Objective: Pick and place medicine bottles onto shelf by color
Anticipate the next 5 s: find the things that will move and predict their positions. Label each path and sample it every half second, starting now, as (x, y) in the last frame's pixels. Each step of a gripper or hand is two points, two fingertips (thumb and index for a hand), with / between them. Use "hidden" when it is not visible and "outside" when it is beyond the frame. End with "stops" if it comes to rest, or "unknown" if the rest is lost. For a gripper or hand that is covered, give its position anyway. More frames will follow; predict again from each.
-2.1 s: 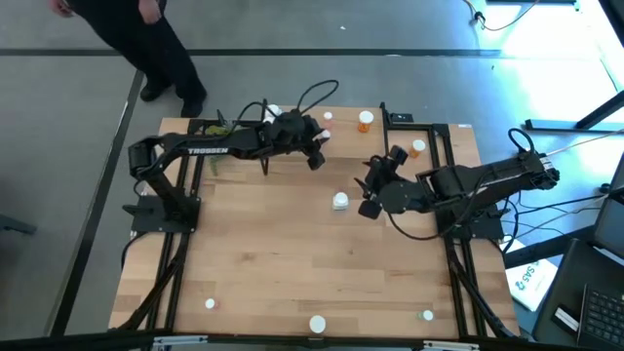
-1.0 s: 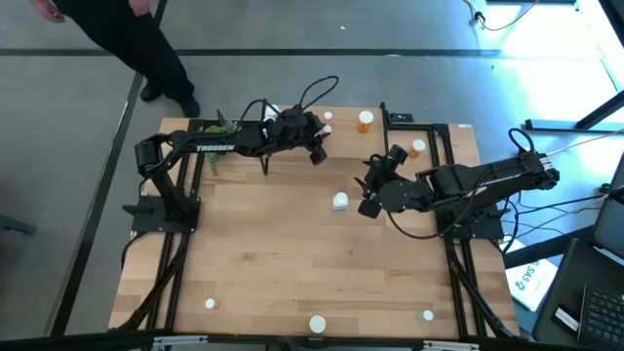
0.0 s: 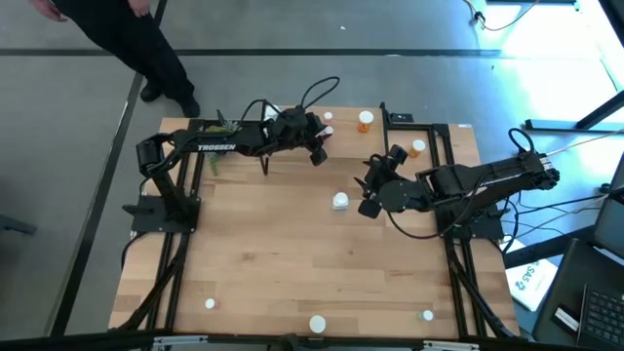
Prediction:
robot's left gripper: (328, 129)/(331, 135) (328, 129)/(331, 135) (327, 127)/(331, 135) (327, 126)/(331, 135) (328, 124)/(333, 133) (329, 122)/(333, 132) (310, 142)/(314, 152) (284, 188)/(288, 199) (263, 242)/(264, 253) (248, 264)/(248, 276) (225, 286)/(224, 298)
robot's right gripper: (356, 178)/(363, 163) (356, 178)/(363, 163) (356, 178)/(363, 163) (356, 178)/(363, 163) (356, 178)/(363, 163) (356, 178)/(363, 163) (355, 178)/(363, 163) (354, 181)/(362, 166) (352, 197)/(357, 181) (353, 211)/(354, 195) (363, 241)/(356, 225)

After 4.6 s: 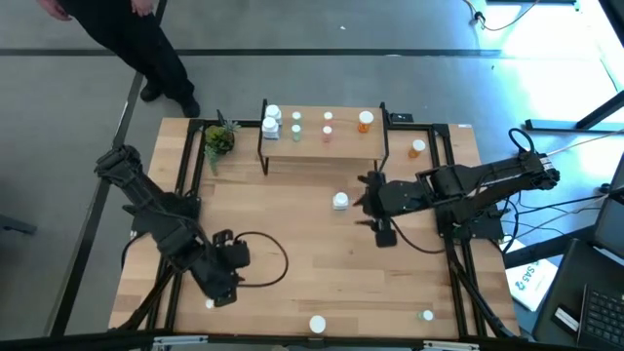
robot's left gripper: (243, 268)/(244, 279) (222, 289)/(221, 301) (209, 300)/(208, 312) (209, 299)/(209, 311) (209, 300)/(209, 312) (210, 297)/(210, 309) stops
robot's right gripper: (355, 222)/(354, 206) (363, 242)/(356, 226) stops

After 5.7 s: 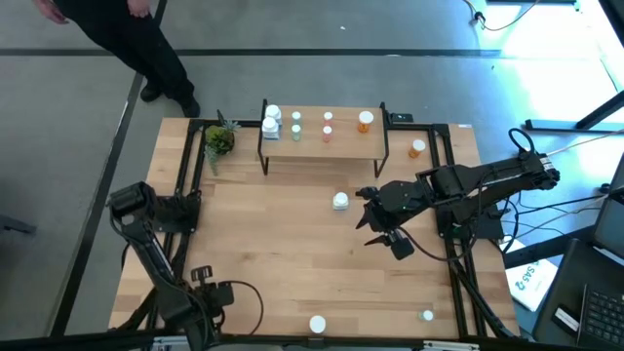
robot's left gripper: (216, 295)/(217, 302) (240, 278)/(242, 284) (279, 246)/(280, 252) (287, 220)/(287, 226) (288, 216)/(288, 221) (290, 217)/(291, 223) (295, 218)/(296, 223) stops
robot's right gripper: (365, 245)/(357, 230) (365, 245)/(357, 230) (365, 245)/(357, 230) (362, 244)/(354, 228) (351, 212)/(350, 195) stops

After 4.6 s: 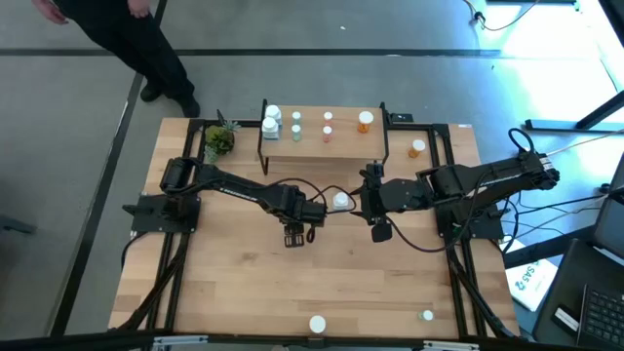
hand on the left: (62, 17)/(68, 23) (62, 17)/(68, 23) (63, 17)/(69, 23) (64, 17)/(70, 23) (69, 20)/(74, 27) (78, 25)/(81, 33) (86, 34)/(86, 43) (90, 67)/(89, 76) (98, 87)/(94, 95) (118, 74)/(114, 83) (122, 47)/(118, 56)
hand on the right: (131, 12)/(137, 18) (131, 12)/(137, 18) (131, 12)/(137, 18) (132, 12)/(138, 18) (139, 16)/(145, 22) (149, 24)/(155, 31) (162, 29)/(167, 36) (152, 27)/(158, 34) outside outside outside
robot's left gripper: (295, 215)/(296, 225) (295, 215)/(296, 225) (297, 217)/(298, 222) (294, 220)/(294, 225) (301, 207)/(301, 213) (312, 181)/(313, 187) (315, 154)/(314, 160) (323, 145)/(321, 151) stops
robot's right gripper: (351, 212)/(349, 196) (351, 212)/(349, 196) (351, 212)/(349, 196) (351, 212)/(349, 196) (360, 213)/(358, 196) (374, 214)/(371, 197) (371, 193)/(374, 176) (370, 185)/(375, 168) stops

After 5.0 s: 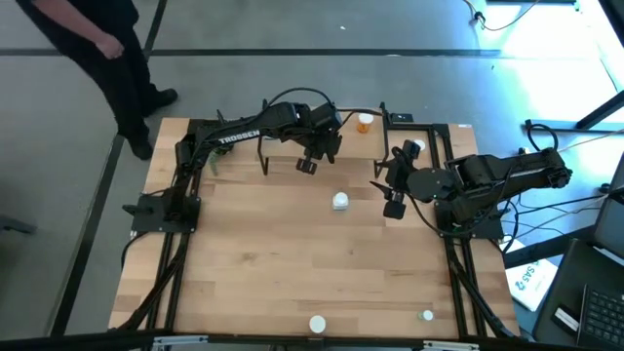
hand on the left: (122, 47)/(118, 56) (153, 23)/(149, 32) outside outside outside outside outside outside outside outside outside

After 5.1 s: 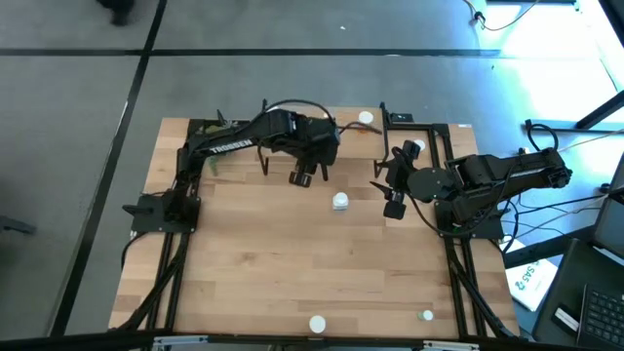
robot's left gripper: (319, 153)/(316, 165) (306, 168)/(305, 181) (293, 188)/(295, 202) (275, 213)/(278, 226) (257, 219)/(262, 231) (256, 220)/(261, 232) (258, 222)/(263, 234) (261, 220)/(266, 232) (262, 217)/(267, 229) (273, 219)/(277, 231) (275, 218)/(280, 230)
robot's right gripper: (370, 182)/(375, 166) (370, 182)/(375, 166) (370, 182)/(375, 166) (370, 182)/(375, 166) (370, 182)/(375, 166) (365, 211)/(363, 194) (352, 210)/(349, 195) (348, 205)/(346, 192) (345, 204)/(343, 190) (352, 206)/(351, 192) (352, 207)/(352, 194)

